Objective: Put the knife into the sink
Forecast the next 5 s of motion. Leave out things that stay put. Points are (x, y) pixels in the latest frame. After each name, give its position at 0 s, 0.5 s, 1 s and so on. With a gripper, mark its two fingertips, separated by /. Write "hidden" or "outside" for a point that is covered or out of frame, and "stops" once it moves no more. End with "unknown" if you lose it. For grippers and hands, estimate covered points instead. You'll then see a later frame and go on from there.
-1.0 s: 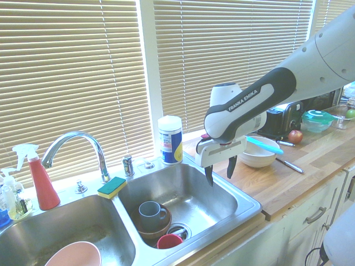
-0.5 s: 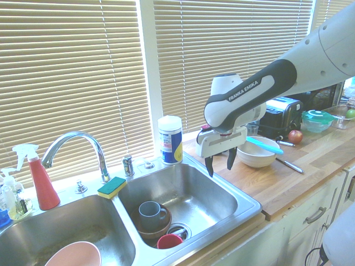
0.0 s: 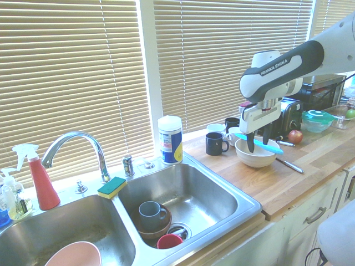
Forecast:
blue knife: (260, 144) (260, 144) (260, 144) (260, 144) (259, 144) (257, 138) (252, 125) (242, 122) (205, 142) (190, 172) (184, 192)
robot gripper: (252, 152)/(265, 145) (263, 151)/(275, 144) (260, 153)/(273, 147) (257, 151)/(268, 146) (259, 152)/(266, 147) (257, 146)/(262, 142) (251, 132)/(254, 130) (240, 129)/(244, 127) (201, 152)/(207, 149) (187, 181)/(195, 179) (181, 201)/(188, 199)

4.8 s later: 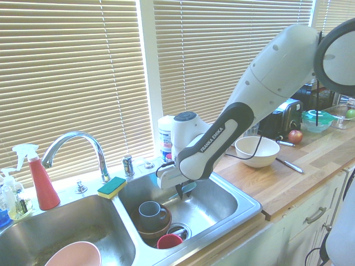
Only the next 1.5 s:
blue knife: (184, 191) (184, 195) (187, 206) (191, 218)
robot gripper: (181, 199)/(189, 197) (181, 204)/(188, 202) (184, 215)/(190, 212) (187, 223)/(194, 221)

